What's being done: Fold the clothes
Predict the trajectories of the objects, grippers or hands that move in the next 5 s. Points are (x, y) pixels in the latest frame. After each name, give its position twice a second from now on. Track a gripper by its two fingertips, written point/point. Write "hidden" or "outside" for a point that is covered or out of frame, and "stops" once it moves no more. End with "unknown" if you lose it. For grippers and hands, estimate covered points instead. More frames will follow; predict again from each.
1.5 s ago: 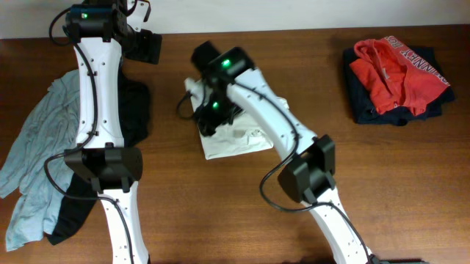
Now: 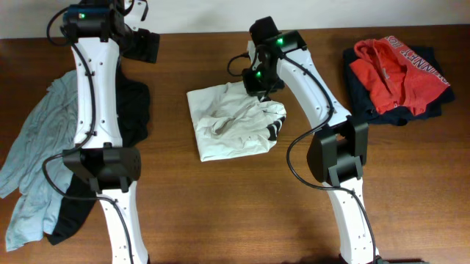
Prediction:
white T-shirt with black lettering: (235, 121) (232, 122) (228, 123) (225, 124) (225, 124) (225, 124) (225, 124) (224, 124) stops
robot's left gripper: (120, 46)/(154, 53) (90, 50)/(126, 52) stops
robot's right gripper: (250, 93)/(254, 92) (233, 74)/(233, 74) (182, 90)/(200, 83) (208, 97)/(236, 87) (207, 115)/(225, 107) (208, 106)/(224, 99) (212, 99)/(221, 96) (216, 98)/(216, 98) (188, 107)/(188, 107) (183, 129)/(203, 116) (232, 115)/(255, 110)

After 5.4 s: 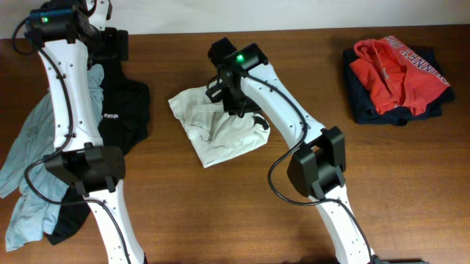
white T-shirt with black lettering: (220, 122) (220, 122) (220, 122) (220, 122) (220, 122) (220, 122) (216, 124) (214, 127) stops
robot's left gripper: (91, 49)/(127, 51) (91, 50)/(127, 51) (91, 50)/(127, 51) (91, 50)/(127, 51) (91, 50)/(127, 51) (91, 50)/(127, 51) (91, 50)/(127, 51) (91, 50)/(127, 51) (96, 49)/(131, 50) (107, 57)/(140, 57) (108, 55)/(141, 56)
robot's right gripper: (238, 112)/(249, 110) (248, 129)/(249, 129) (218, 160)/(226, 157) (232, 133)/(243, 129) (231, 119)/(244, 115) (238, 121)/(238, 121) (208, 131)/(208, 131) (184, 151)/(203, 140) (218, 129)/(240, 121) (217, 133)/(237, 126) (199, 165)/(216, 156)

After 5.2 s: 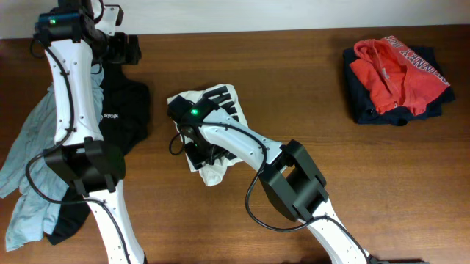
white T-shirt with black lettering: (213, 131) (213, 131) (213, 131) (214, 131) (218, 131) (222, 131) (221, 131) (228, 128) (260, 113) (285, 101) (285, 101)
robot's left gripper: (108, 55)/(141, 56) (108, 55)/(141, 55) (108, 55)/(141, 55) (108, 56)/(141, 56) (113, 55)/(145, 55) (123, 51)/(155, 52) (103, 53)/(136, 52) stops
robot's right gripper: (199, 166)/(216, 157) (197, 134)/(220, 127) (231, 129)/(250, 128) (233, 150)/(243, 149) (265, 129)/(274, 130) (265, 123)/(277, 126) (241, 135)/(259, 136) (256, 136)/(276, 132) (299, 100)/(327, 97) (295, 64)/(327, 76) (275, 104)/(297, 128)

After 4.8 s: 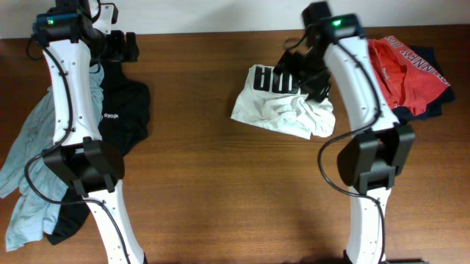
white T-shirt with black lettering: (285, 101) (285, 101) (285, 103) (284, 107) (296, 108) (312, 90) (329, 50) (339, 38) (370, 18) (404, 19) (410, 35)
robot's right gripper: (276, 82)/(304, 102) (278, 111)/(296, 135) (272, 114)/(286, 130) (292, 124)/(294, 125) (318, 127)/(320, 127) (331, 81)/(333, 81) (343, 38)/(346, 38) (358, 25)/(360, 25) outside outside/(440, 2) (421, 26)/(422, 27)

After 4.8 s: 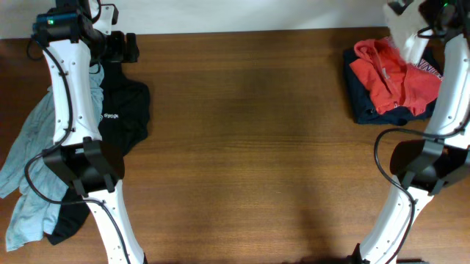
white T-shirt with black lettering: (410, 26) (409, 53) (412, 63) stops
robot's right gripper: (432, 13)/(433, 15) (422, 51)/(423, 53) (415, 53)/(440, 79) (402, 66)/(430, 89) (396, 81)/(426, 100) (391, 82)/(416, 96) (386, 75)/(405, 85) (389, 81)/(414, 93) (396, 71)/(421, 83) (397, 71)/(419, 80) (394, 80)/(410, 87)

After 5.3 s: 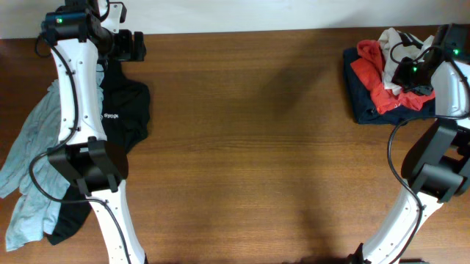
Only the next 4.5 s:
white T-shirt with black lettering: (410, 62) (412, 61) (413, 61) (412, 61) (412, 60) (404, 65) (394, 73) stops
robot's right gripper: (393, 78)/(405, 84) (396, 70)/(414, 79) (400, 70)/(417, 78) (406, 76)/(408, 77) (393, 68)/(393, 68) (370, 59)/(370, 59) (349, 77)/(368, 90) (369, 68)/(389, 80) (403, 49)/(418, 62) (396, 63)/(408, 75)

